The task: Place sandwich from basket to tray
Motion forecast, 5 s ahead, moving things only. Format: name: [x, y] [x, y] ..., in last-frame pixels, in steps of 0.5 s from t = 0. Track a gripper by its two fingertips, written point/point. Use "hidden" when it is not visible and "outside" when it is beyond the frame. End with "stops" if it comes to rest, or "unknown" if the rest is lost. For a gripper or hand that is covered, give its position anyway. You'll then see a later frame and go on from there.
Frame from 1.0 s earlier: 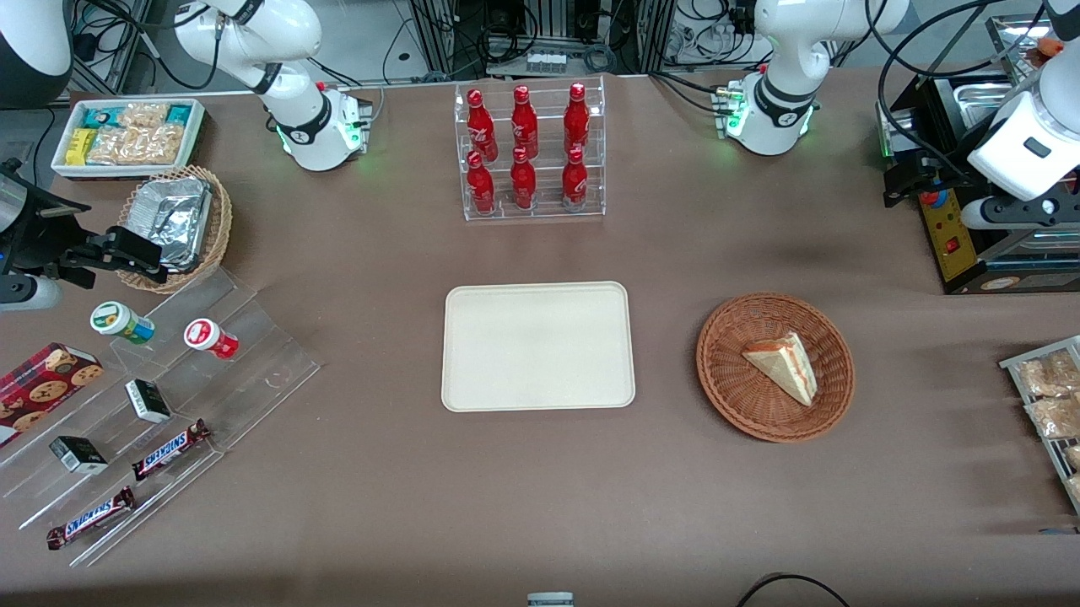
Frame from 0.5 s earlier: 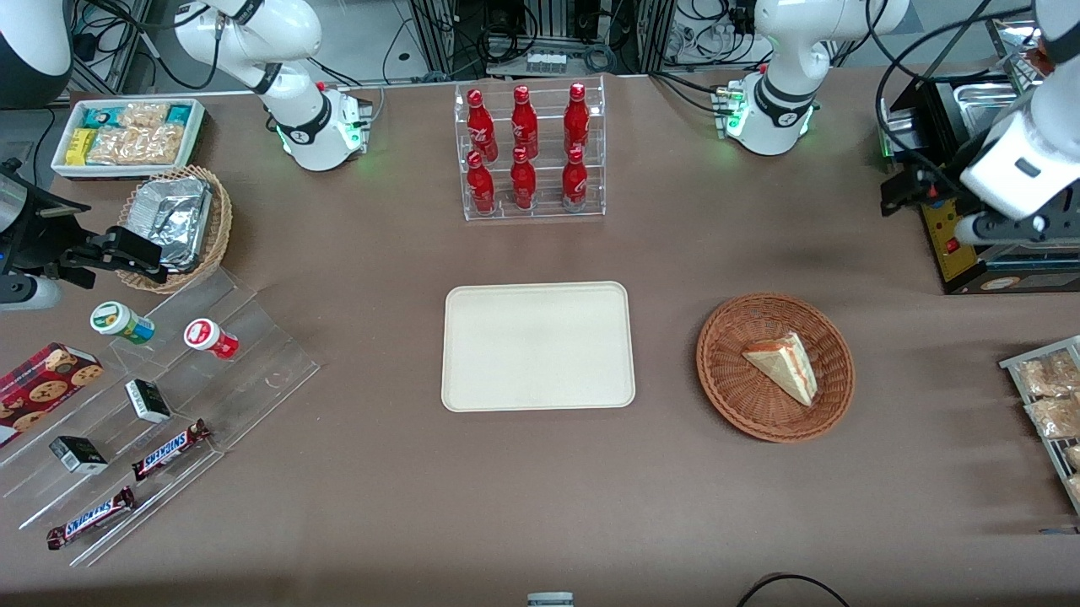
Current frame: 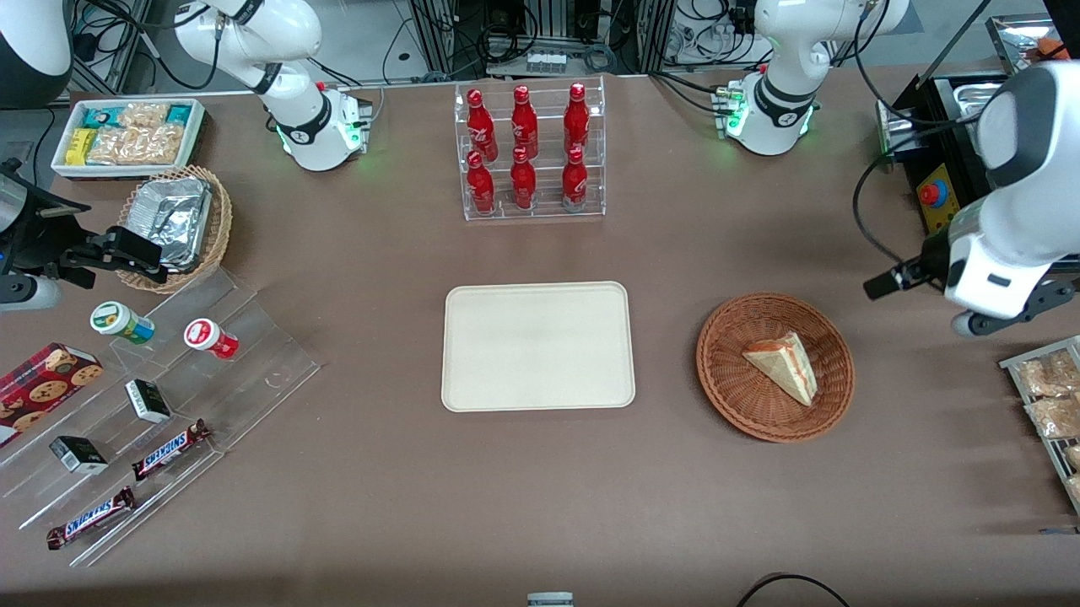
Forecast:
triangular sandwich: [783, 366] [783, 366] [783, 366] [783, 366] [783, 366] [783, 366] [793, 361] [800, 356] [730, 350] [661, 344] [595, 339]
gripper: [870, 290]/[925, 267] [837, 331]/[872, 297] [812, 352]/[839, 316] [790, 367]/[814, 331] [783, 372]/[806, 337] [775, 371]/[798, 337] [779, 362]/[789, 347] [800, 346]/[807, 336] [709, 330]/[720, 322] [621, 316]/[634, 311] [588, 318]/[600, 315]

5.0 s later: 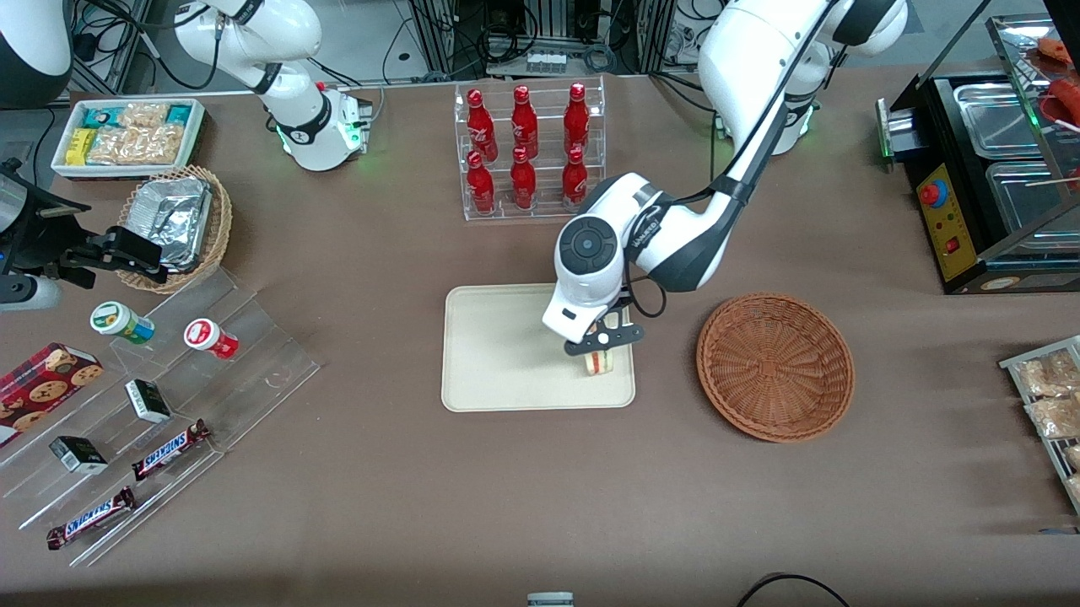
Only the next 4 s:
triangular sandwich: [596, 339] [578, 334] [569, 330] stops
gripper: [588, 318]/[600, 315] [570, 315]/[582, 312] [565, 310]/[572, 309] [561, 308]/[568, 307] [554, 311]/[569, 310] [538, 316]/[582, 311] [575, 300]/[629, 289] [667, 265]/[728, 248] [794, 246]/[861, 231]

